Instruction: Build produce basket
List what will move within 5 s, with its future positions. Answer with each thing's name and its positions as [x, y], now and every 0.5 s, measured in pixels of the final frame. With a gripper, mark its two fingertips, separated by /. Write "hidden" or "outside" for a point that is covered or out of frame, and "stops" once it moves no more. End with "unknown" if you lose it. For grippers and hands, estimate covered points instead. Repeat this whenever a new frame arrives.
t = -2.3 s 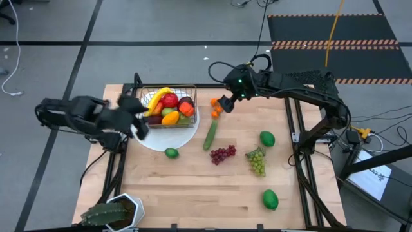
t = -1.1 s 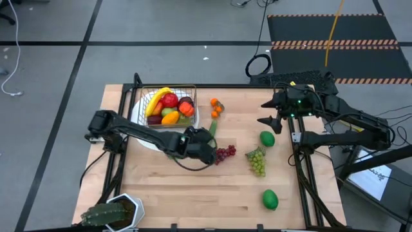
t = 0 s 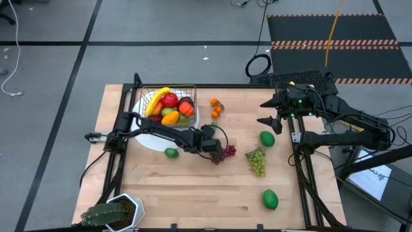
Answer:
green cucumber: [210, 135] [212, 135] [220, 136] [230, 123] [223, 106] [212, 97] [213, 97] [216, 95] [221, 98] [212, 104] [193, 106]
robot's left gripper: [205, 134]/[213, 140] [205, 139]/[211, 143] [213, 140]/[217, 144] [226, 128]/[230, 133] [215, 115]/[220, 119] [208, 104]/[214, 103] [212, 107]/[218, 105] [212, 106]/[218, 106] [213, 103]/[217, 109] [212, 107]/[211, 116] [180, 95]/[182, 102]
robot's right gripper: [257, 120]/[260, 107] [253, 117]/[257, 104] [253, 117]/[257, 104] [253, 116]/[257, 103] [255, 113]/[259, 99] [255, 113]/[259, 99] [255, 113]/[259, 99] [255, 113]/[259, 99] [255, 112]/[259, 99] [252, 104]/[260, 96] [245, 99]/[254, 97]

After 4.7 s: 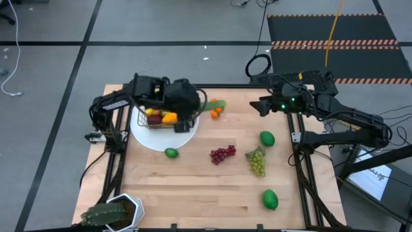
green cucumber: [207, 107] [184, 106] [175, 106] stops
large green lime: [267, 139] [267, 139] [267, 139] [267, 139] [267, 139] [267, 139] [267, 139] [267, 139] [267, 139] [265, 140] [257, 142]
robot's left gripper: [195, 105]/[195, 113] [169, 94]/[172, 100] [163, 104]/[165, 109] [164, 105]/[169, 112] [172, 102]/[180, 108] [183, 113]/[190, 116] [188, 136]/[194, 139] [192, 136]/[198, 139] stops
robot's right gripper: [250, 103]/[259, 99] [240, 94]/[248, 94] [229, 89]/[235, 92] [228, 98]/[235, 98] [243, 115]/[250, 110] [253, 123]/[260, 114] [259, 129]/[267, 121] [265, 139]/[277, 132] [264, 145]/[275, 137] [263, 146]/[272, 140] [257, 150]/[264, 147]

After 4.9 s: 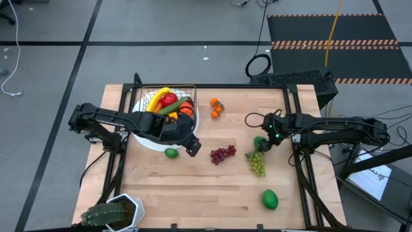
large green lime: [261, 144] [244, 137] [239, 112] [243, 96] [243, 95] [244, 93] [244, 88] [244, 86] [242, 91] [240, 99] [238, 106]
robot's left gripper: [193, 134]/[198, 139] [194, 129]/[199, 135] [197, 118]/[201, 124] [195, 101]/[200, 107] [198, 104]/[202, 110] [199, 106]/[202, 112] [198, 103]/[201, 109] [198, 103]/[201, 108] [198, 103]/[201, 108] [203, 108]/[206, 114] [210, 95]/[212, 107]
robot's right gripper: [259, 150]/[266, 146] [242, 141]/[246, 141] [240, 114]/[237, 119] [244, 100]/[239, 103] [242, 104]/[240, 95] [240, 103]/[242, 89] [241, 96]/[242, 86] [242, 88]/[241, 90] [241, 90]/[240, 93] [238, 100]/[238, 99] [236, 116]/[237, 106]

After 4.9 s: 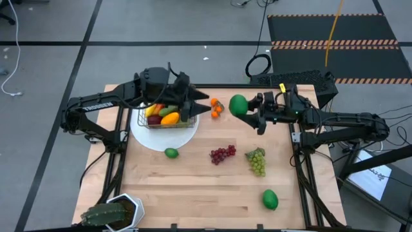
large green lime: [238, 106] [238, 109] [238, 110] [238, 110] [238, 110] [234, 108] [224, 101] [208, 94] [186, 92] [169, 94] [159, 104]
robot's left gripper: [209, 98]/[211, 109] [216, 92]/[217, 106] [234, 97]/[234, 111] [239, 103]/[239, 117] [241, 101]/[241, 112] [241, 102]/[241, 113] [234, 94]/[233, 104] [210, 82]/[211, 92] [188, 77]/[193, 86] [168, 86]/[173, 94] [159, 99]/[165, 107]
robot's right gripper: [236, 114]/[237, 105] [236, 118]/[237, 106] [236, 120]/[236, 107] [236, 119]/[236, 107] [236, 119]/[236, 107] [236, 119]/[236, 107] [236, 121]/[237, 108] [236, 122]/[238, 111] stops

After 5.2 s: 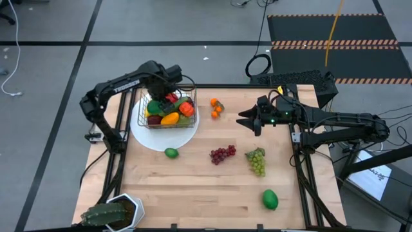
robot's left gripper: [158, 101]/[163, 108] [153, 104]/[160, 112] [154, 101]/[165, 110] [165, 102]/[176, 110] [186, 116]/[195, 123] [187, 139]/[195, 148] [187, 145]/[195, 156] [191, 155]/[199, 166] stops
robot's right gripper: [236, 120]/[239, 114] [236, 120]/[238, 115] [236, 123]/[237, 118] [237, 137]/[238, 132] [246, 162]/[246, 160] [249, 189]/[252, 188] [265, 203]/[272, 199] [274, 217]/[282, 213] [272, 212]/[283, 204] [266, 202]/[278, 197] [266, 201]/[277, 195]

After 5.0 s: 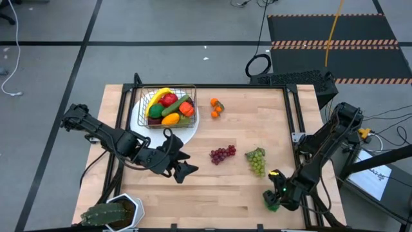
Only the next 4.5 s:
large green lime: [272, 202] [257, 199] [243, 178] [229, 130] [234, 100] [237, 89] [238, 83] [239, 80] [238, 92] [237, 96]
robot's left gripper: [190, 157]/[198, 168] [191, 155]/[199, 166] [194, 140]/[201, 153] [186, 114]/[193, 126] [180, 112]/[187, 124] [180, 107]/[187, 118] [179, 103]/[187, 114] [179, 108]/[186, 121] [178, 116]/[184, 129] [177, 117]/[184, 130]
robot's right gripper: [266, 201]/[277, 195] [260, 204]/[268, 201] [237, 182]/[241, 182] [227, 128]/[228, 126] [235, 98]/[237, 87] [238, 87]/[241, 77] [242, 75]/[240, 77] [243, 74]/[240, 77] [241, 90]/[239, 86] [238, 99]/[240, 87]

